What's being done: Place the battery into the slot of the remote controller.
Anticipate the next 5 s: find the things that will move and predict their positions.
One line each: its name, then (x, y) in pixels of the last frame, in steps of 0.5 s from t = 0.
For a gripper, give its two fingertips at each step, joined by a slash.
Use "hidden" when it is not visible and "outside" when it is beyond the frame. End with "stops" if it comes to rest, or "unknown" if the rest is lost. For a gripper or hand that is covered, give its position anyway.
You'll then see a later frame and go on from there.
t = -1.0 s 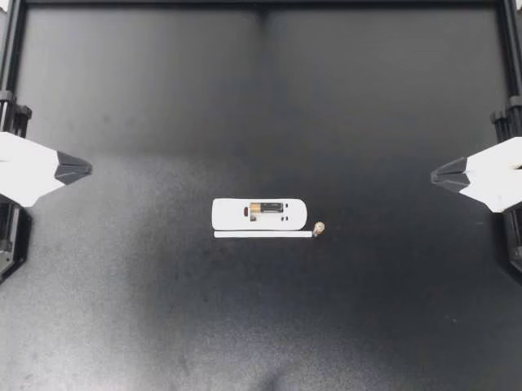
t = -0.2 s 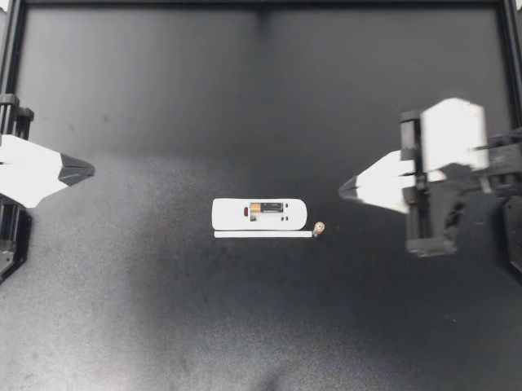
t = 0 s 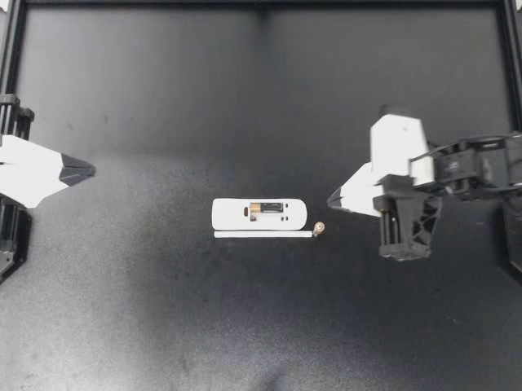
black and copper battery: (318, 230) (318, 230) (318, 230) (318, 230) (317, 229) (311, 224) (289, 214) (282, 208) (278, 208) (275, 209) (274, 212)
left gripper: (95, 169)/(95, 173) (97, 169)/(97, 173) (98, 170)/(98, 174) (99, 170)/(99, 174) (103, 171)/(103, 175) (123, 176)/(123, 181) (181, 187)/(181, 191) (220, 202)/(219, 206) (232, 208)/(231, 212) stops
right gripper: (328, 200)/(329, 204) (317, 209)/(319, 221) (311, 214)/(314, 234) (311, 219)/(313, 236) (311, 222)/(313, 234) (307, 217)/(309, 229) (290, 204)/(290, 219) (283, 199)/(283, 213) (277, 198)/(278, 212) (274, 201)/(275, 215) (274, 204)/(274, 217)

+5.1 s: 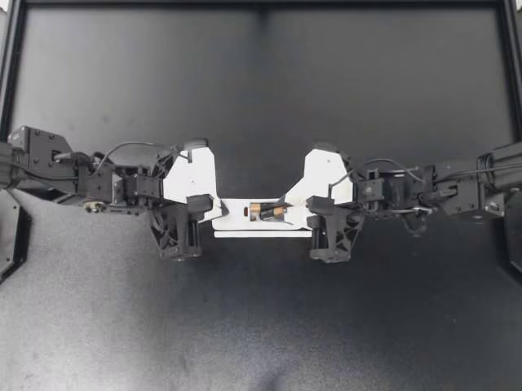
left gripper: (228, 210)/(228, 214) (228, 210)/(228, 214) (228, 210)/(228, 214) (228, 210)/(228, 214) (228, 210)/(228, 214) (228, 210)/(228, 214) (230, 210)/(229, 214) (237, 207)/(236, 211) (245, 204)/(244, 208) (252, 202)/(252, 206) (262, 203)/(261, 207)
right gripper: (274, 204)/(274, 218) (272, 206)/(272, 219) (282, 208)/(282, 217) (291, 210)/(291, 216) (296, 211)/(296, 214) (285, 212)/(286, 215) (283, 211)/(285, 214) (293, 207)/(295, 210) (302, 203)/(305, 207) (310, 199)/(312, 203) (309, 192)/(311, 196)

